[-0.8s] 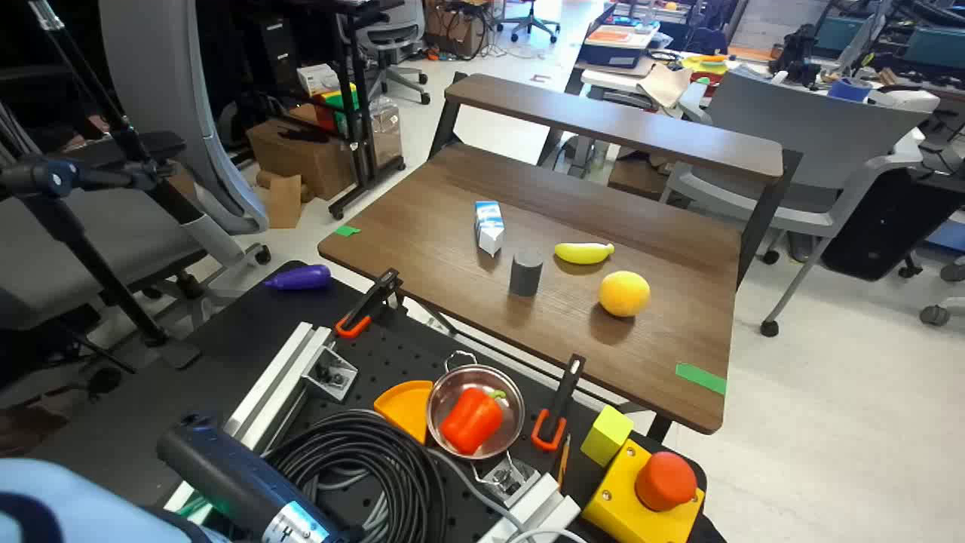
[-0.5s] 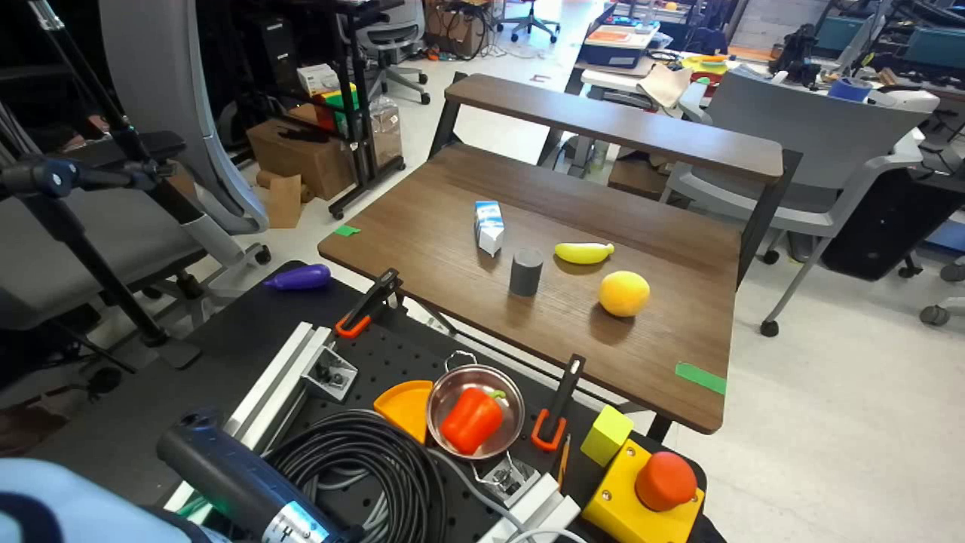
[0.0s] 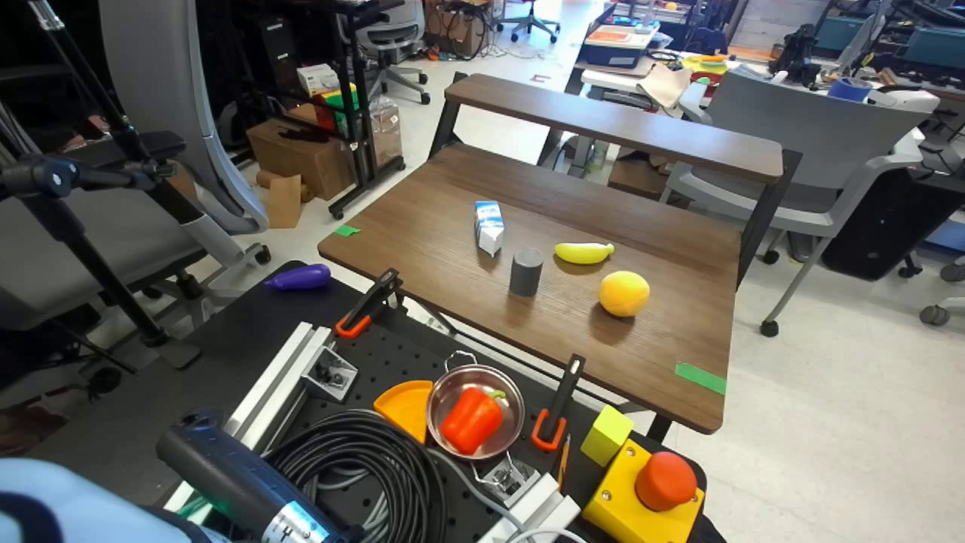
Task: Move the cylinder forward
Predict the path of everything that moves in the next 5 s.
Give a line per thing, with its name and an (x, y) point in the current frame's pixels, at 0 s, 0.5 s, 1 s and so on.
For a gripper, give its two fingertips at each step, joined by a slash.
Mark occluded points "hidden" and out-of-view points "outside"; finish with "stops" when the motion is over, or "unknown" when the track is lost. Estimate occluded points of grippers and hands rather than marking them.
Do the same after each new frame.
gripper: outside outside (811, 38)/outside (718, 128)/(608, 78) (654, 173)/(572, 132) (601, 196)/(534, 163) (577, 228)/(518, 198) (562, 254)/(509, 224) (548, 279)/(499, 250) (553, 283)/(504, 256) (560, 288)/(515, 266)

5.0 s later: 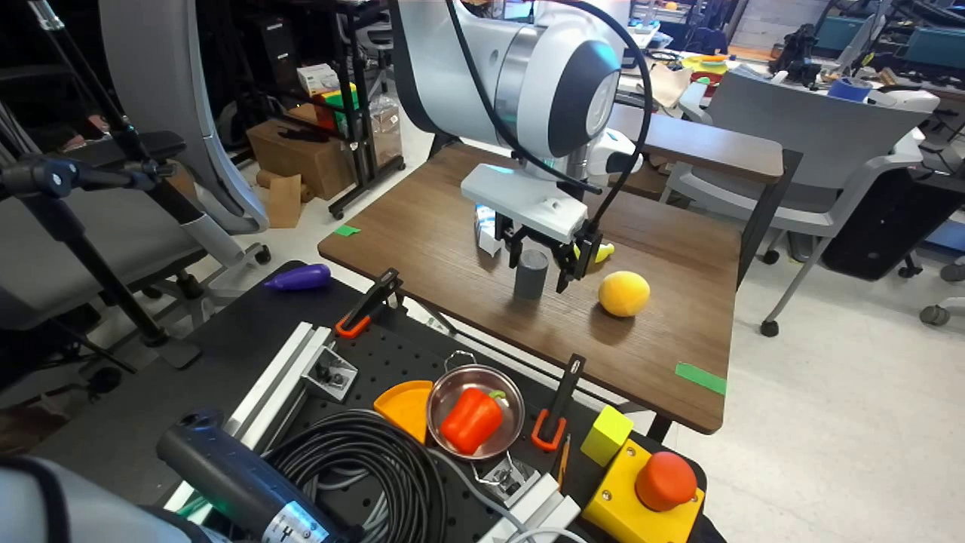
dark gray cylinder: (531, 275) (536, 277) (553, 213) (570, 145) (585, 102) (593, 112) (596, 145) (598, 170) (600, 189) (601, 197) (602, 198)
gripper: (560, 288)/(515, 266) (547, 284)/(524, 272) (563, 234)/(537, 222) (581, 154)/(556, 139) (597, 101)/(575, 84) (601, 123)/(582, 106) (604, 155)/(588, 139) (604, 182)/(589, 166) (601, 200)/(588, 185) (604, 204)/(591, 189) (612, 213)/(587, 183)

